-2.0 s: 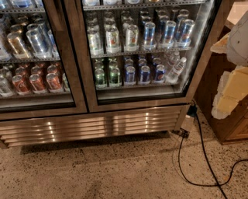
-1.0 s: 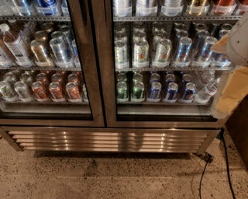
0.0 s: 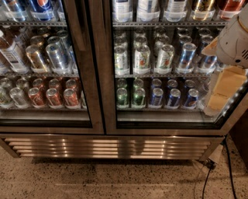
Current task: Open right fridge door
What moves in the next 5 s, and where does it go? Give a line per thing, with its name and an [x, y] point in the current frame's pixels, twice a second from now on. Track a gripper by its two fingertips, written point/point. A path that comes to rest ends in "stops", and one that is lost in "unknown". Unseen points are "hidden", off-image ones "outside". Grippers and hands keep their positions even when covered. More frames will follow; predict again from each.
robot gripper: [202, 52]/[208, 114] [184, 63]/[194, 115] [172, 72]/[186, 116] [171, 72]/[187, 116] [174, 82]/[193, 131] [176, 91]/[200, 146] [170, 90]/[200, 144] [165, 89]/[197, 142] [162, 89]/[191, 138] [165, 67]/[201, 123] [170, 44]/[211, 110]

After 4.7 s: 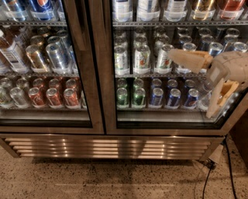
steel-framed glass fridge door: [170, 65] [170, 65] [170, 65] [170, 65] [170, 65] [172, 67] [177, 74] stops
robot gripper: [169, 54]/[208, 117] [171, 40]/[212, 107] [173, 33]/[211, 103] [173, 30]/[207, 101] [173, 27]/[203, 100] [166, 42]/[194, 107] [167, 42]/[195, 107] [161, 40]/[187, 102] [156, 38]/[178, 96] [150, 38]/[169, 94] [142, 41]/[156, 94]

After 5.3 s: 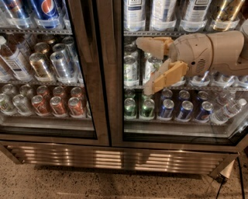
steel-framed glass fridge door: [177, 74] [177, 74] [176, 73] [177, 74] [186, 79] [195, 83] [198, 85] [197, 84] [194, 81] [170, 75] [123, 69]
robot gripper: [137, 42]/[146, 93] [139, 36]/[148, 90] [139, 31]/[150, 87] [140, 31]/[149, 86] [143, 30]/[146, 82] [147, 29]/[143, 79] [148, 28]/[135, 65] [144, 31]/[135, 54] [135, 42]/[137, 51] [132, 49]/[133, 55] [131, 49]/[131, 55]

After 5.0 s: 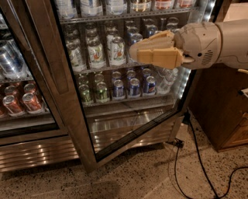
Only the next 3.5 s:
steel-framed glass fridge door: [123, 69] [123, 69] [123, 70] [119, 70] [108, 69] [88, 71] [69, 75] [61, 77]
robot gripper: [131, 49]/[131, 55] [134, 69]/[135, 74] [137, 88]/[138, 93] [140, 106]/[140, 111] [141, 119]/[142, 125] [142, 128]/[143, 134] stops

